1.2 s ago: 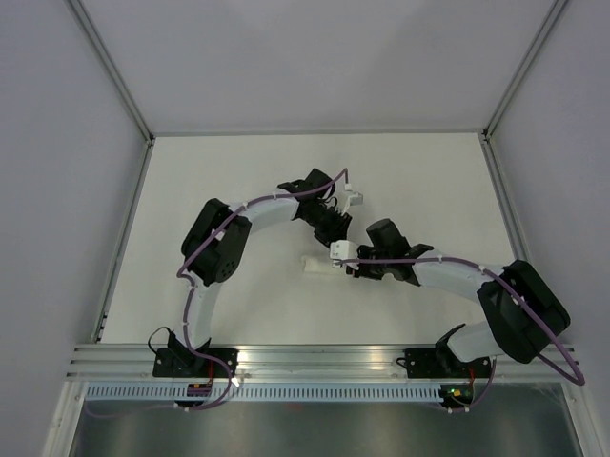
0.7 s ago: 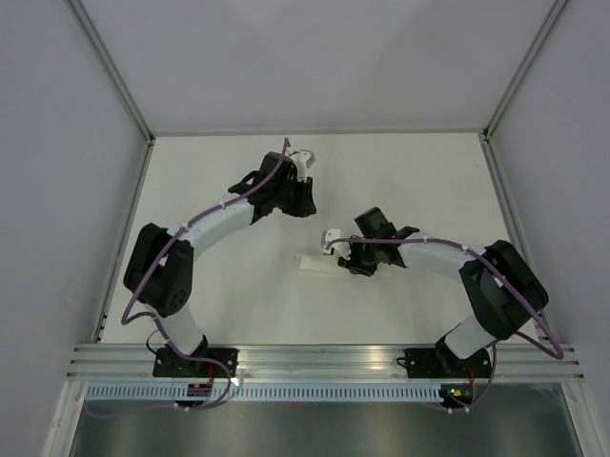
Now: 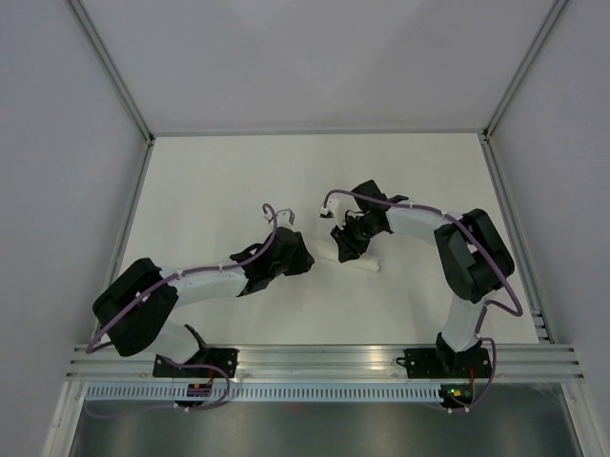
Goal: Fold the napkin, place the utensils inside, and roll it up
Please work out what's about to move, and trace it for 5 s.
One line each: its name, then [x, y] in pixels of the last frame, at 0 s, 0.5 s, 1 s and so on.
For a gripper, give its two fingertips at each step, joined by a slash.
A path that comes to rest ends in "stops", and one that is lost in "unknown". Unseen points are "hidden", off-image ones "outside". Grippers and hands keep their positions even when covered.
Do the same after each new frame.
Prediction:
rolled white napkin: [339, 255] [337, 255] [337, 256] [337, 256] [338, 255] [341, 251] [342, 240] [343, 233] [344, 227] stops
robot's left gripper: [306, 260]/[312, 259] [312, 259]/[321, 256] [314, 258]/[326, 253] [316, 253]/[327, 247] [319, 250]/[327, 245] [323, 242]/[329, 239] [325, 231]/[333, 229] [331, 221]/[339, 221] [334, 214]/[342, 215] [337, 211]/[347, 214] [335, 210]/[346, 213]
robot's right gripper: [341, 260]/[343, 255] [338, 259]/[341, 254] [338, 258]/[341, 254] [338, 258]/[341, 254] [338, 258]/[341, 254] [337, 261]/[343, 252] [346, 261]/[355, 252] [361, 252]/[370, 246] [372, 237]/[381, 232] stops

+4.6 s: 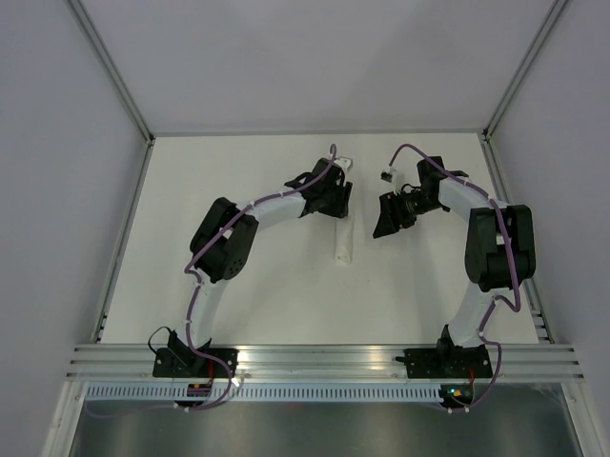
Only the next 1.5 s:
robot's left gripper: [336, 210]/[346, 213] [336, 208]/[348, 210] [334, 203]/[346, 205] [291, 192]/[306, 193]
robot's right gripper: [374, 235]/[384, 231] [374, 235]/[383, 231] [376, 235]/[385, 231] [399, 209]/[413, 203]

